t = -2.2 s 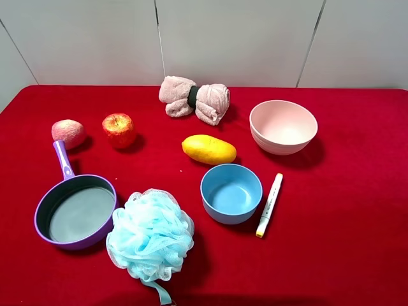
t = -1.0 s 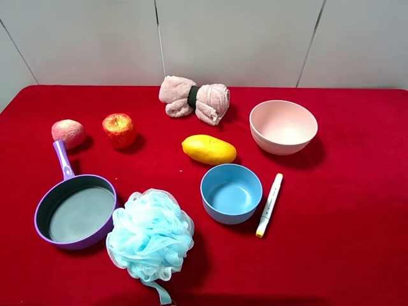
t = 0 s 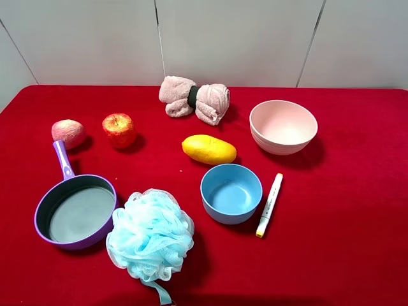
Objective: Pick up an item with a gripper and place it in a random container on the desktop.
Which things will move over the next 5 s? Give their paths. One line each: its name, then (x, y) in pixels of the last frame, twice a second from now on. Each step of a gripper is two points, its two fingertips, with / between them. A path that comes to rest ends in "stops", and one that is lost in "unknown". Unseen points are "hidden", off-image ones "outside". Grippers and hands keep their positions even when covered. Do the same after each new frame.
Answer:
black robot gripper: outside outside (351, 89)/(383, 90) (285, 90)/(326, 84) (238, 104)/(268, 96) (207, 126)/(229, 117) (197, 145)/(216, 134) (197, 159)/(215, 144) (200, 164)/(215, 147) (202, 163)/(215, 147) (203, 160)/(216, 145)

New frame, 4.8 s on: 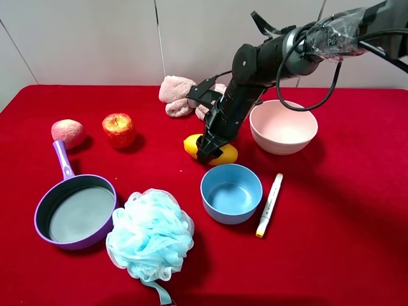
yellow mango: (211, 150) (213, 142) (216, 133) (225, 120) (256, 117) (281, 101) (283, 107) (282, 117) (281, 126) (280, 128) (280, 129)
black robot gripper: (202, 163)/(215, 147) (204, 155)/(217, 139) (206, 146)/(220, 130) (213, 133)/(230, 118) (243, 129)/(261, 114) (265, 113)/(285, 100) (268, 111)/(292, 96) (268, 112)/(297, 95) (269, 113)/(303, 93) (280, 108)/(317, 89) (292, 104)/(332, 84)

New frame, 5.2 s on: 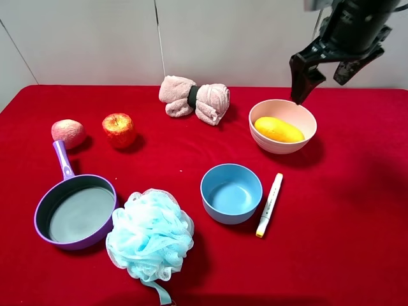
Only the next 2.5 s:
black robot gripper: (297, 102)/(339, 82) (323, 125)/(364, 109) (349, 148)/(390, 136) (370, 164)/(407, 154) outside outside

